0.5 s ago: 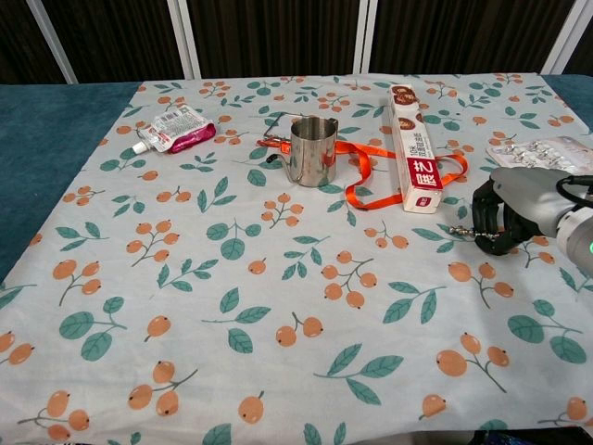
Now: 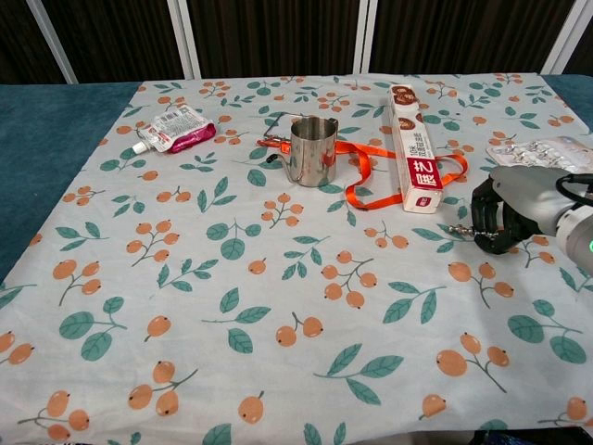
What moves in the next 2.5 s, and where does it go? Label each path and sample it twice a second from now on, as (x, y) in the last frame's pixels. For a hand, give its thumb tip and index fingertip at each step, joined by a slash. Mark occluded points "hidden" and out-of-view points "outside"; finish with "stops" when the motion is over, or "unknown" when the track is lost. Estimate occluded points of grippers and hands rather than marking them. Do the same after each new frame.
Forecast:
silver beaded hair clip: (473, 232) (473, 230) (477, 219) (488, 151) (437, 45) (408, 4)
robot hand: (478, 238)/(480, 230) (477, 236)/(479, 228) (482, 225)/(484, 217) (493, 159)/(495, 148) (445, 55)/(448, 44) outside

